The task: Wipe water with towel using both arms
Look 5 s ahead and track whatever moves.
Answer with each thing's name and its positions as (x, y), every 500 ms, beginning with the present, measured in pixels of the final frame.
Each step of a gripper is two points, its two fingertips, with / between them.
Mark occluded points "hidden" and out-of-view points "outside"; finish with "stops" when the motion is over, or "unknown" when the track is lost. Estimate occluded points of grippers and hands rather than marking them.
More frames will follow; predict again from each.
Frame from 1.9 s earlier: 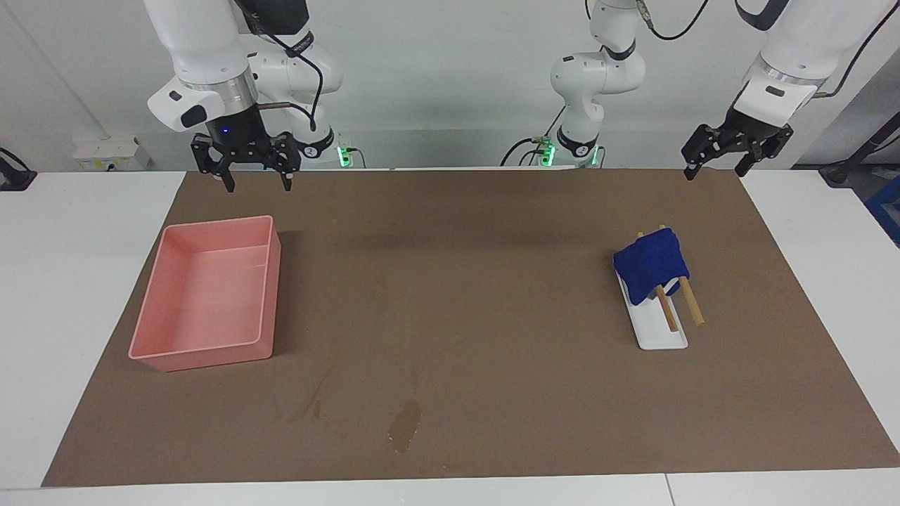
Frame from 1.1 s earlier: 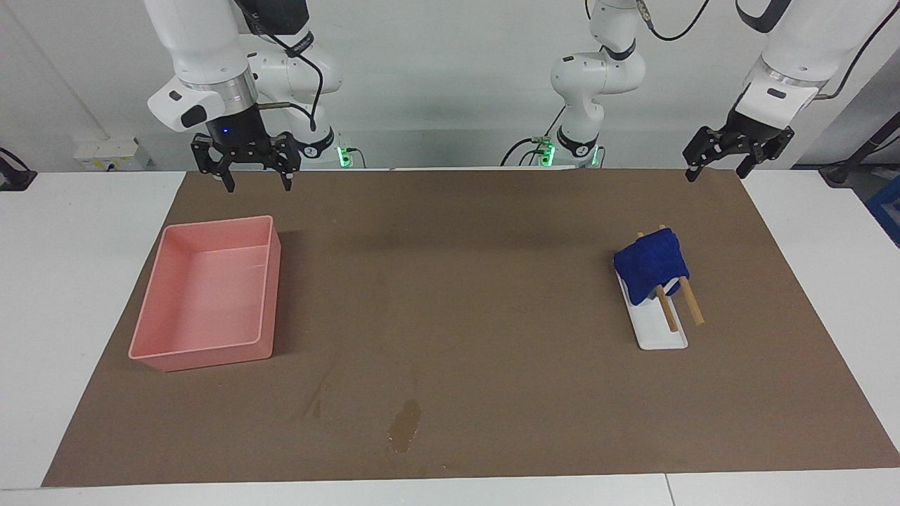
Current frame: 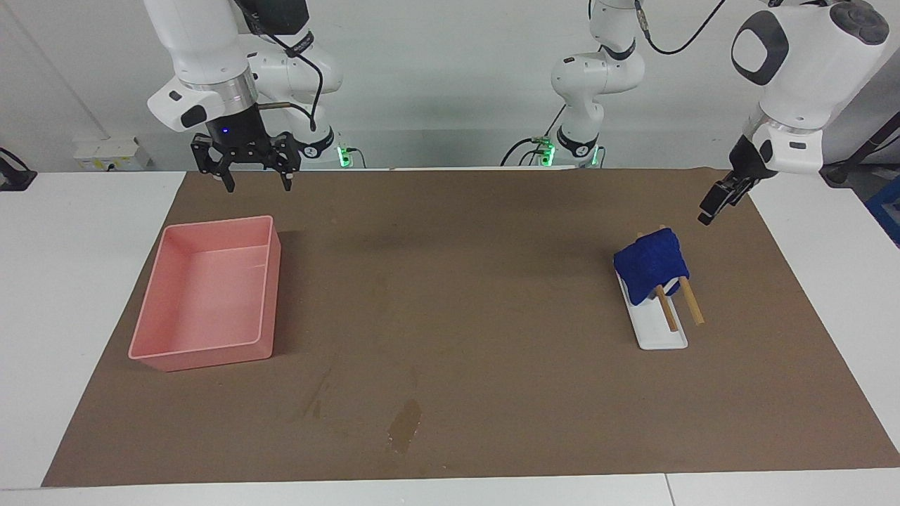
blue towel: (651, 263) (651, 263) (651, 263) (651, 263) (651, 263) (651, 263) (656, 260) (645, 247) (596, 234) (540, 224) (518, 225)
robot's left gripper: (706, 221)/(732, 203) (685, 236)/(716, 227) (668, 248)/(698, 243) (666, 251)/(692, 248) (668, 255)/(687, 253) (676, 255)/(679, 254) (685, 245)/(688, 245) (678, 221)/(681, 221) (618, 212)/(621, 213) (555, 201)/(558, 202) (523, 196)/(526, 197)
robot's right gripper: (234, 188)/(287, 187) (234, 188)/(287, 187) (234, 188)/(287, 187) (234, 188)/(287, 187) (234, 188)/(287, 187) (238, 188)/(290, 186) (255, 188)/(304, 185) (296, 186)/(335, 186) (389, 182)/(411, 192) (438, 200)/(447, 217) (478, 215)/(495, 234)

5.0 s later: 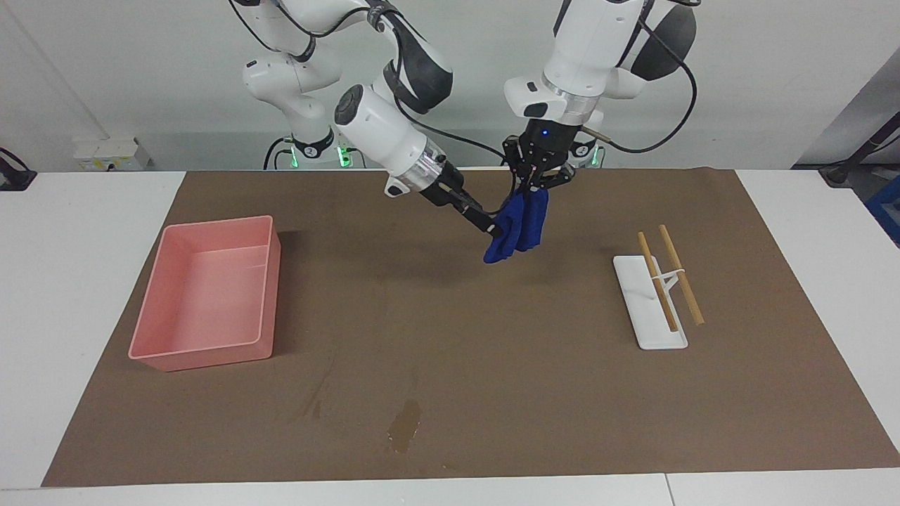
blue towel: (517, 225) (508, 226) (504, 224) (505, 225) (505, 226) (506, 230) (501, 232) (466, 237) (407, 253) (377, 273) (384, 292)
robot's left gripper: (522, 195)/(525, 197) (501, 195)/(503, 197) (502, 196)/(504, 198) (501, 196)/(503, 198) (499, 196)/(501, 198) (499, 196)/(501, 198) (495, 189)/(506, 200) (495, 176)/(524, 204) (560, 189)/(599, 214) (632, 201)/(679, 208) (676, 196)/(723, 197)
robot's right gripper: (479, 215)/(496, 234) (482, 215)/(500, 234) (468, 217)/(484, 237) (487, 216)/(500, 236) (500, 221)/(513, 239) (509, 232)/(511, 236) (507, 231)/(510, 235) (473, 231)/(478, 233) (409, 238)/(416, 238) (377, 263)/(383, 262) (376, 291)/(382, 290)

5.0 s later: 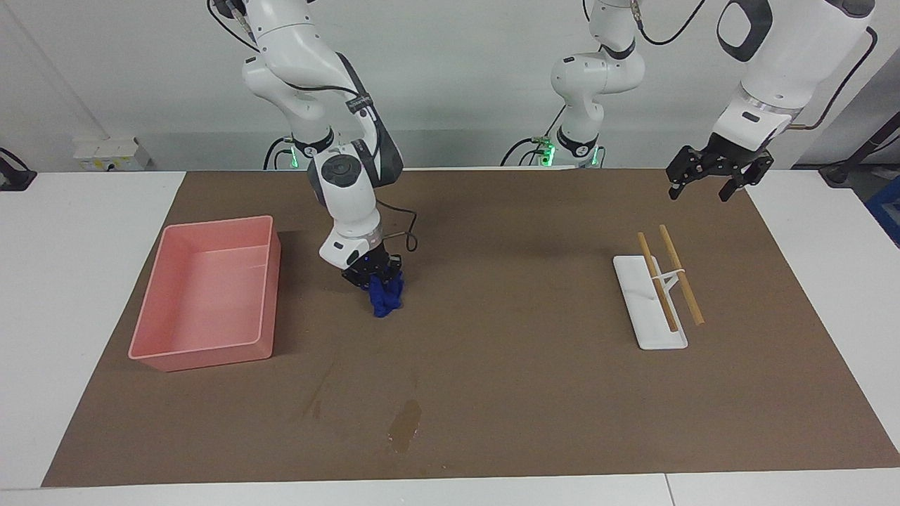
blue towel: (384, 292) (402, 329) (358, 362) (333, 362) (322, 341) (326, 282) (313, 265) (261, 244) (191, 263) (199, 281) (219, 301)
robot's right gripper: (376, 292)/(382, 291) (391, 329)/(397, 327) (326, 369)/(333, 366) (317, 371)/(324, 368) (304, 338)/(310, 335) (314, 284)/(320, 282) (307, 252)/(314, 250) (256, 220)/(264, 219) (187, 252)/(195, 249) (187, 265)/(197, 262) (167, 267)/(210, 253)

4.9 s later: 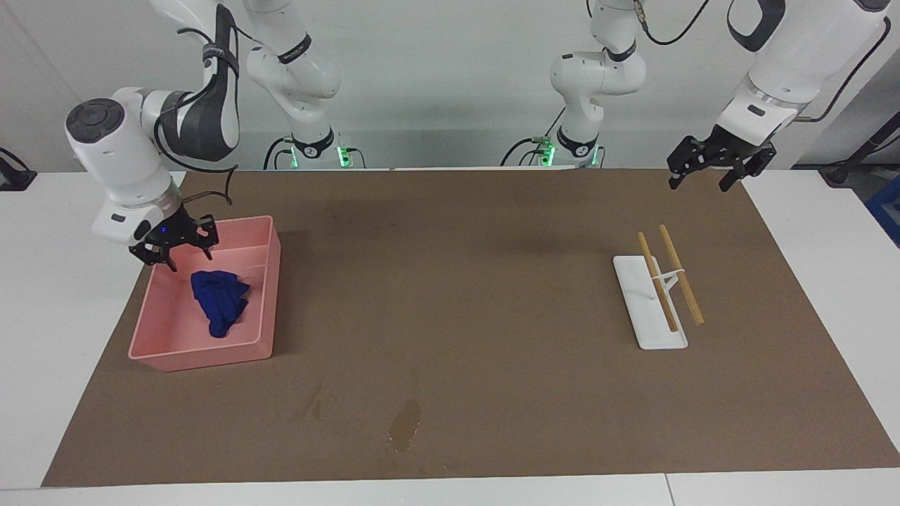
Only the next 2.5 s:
robot's right gripper: (175, 268)/(208, 257) (182, 235)/(235, 220) (224, 166)/(277, 155) (222, 175)/(276, 166) (217, 185)/(271, 175) (212, 191)/(267, 182)

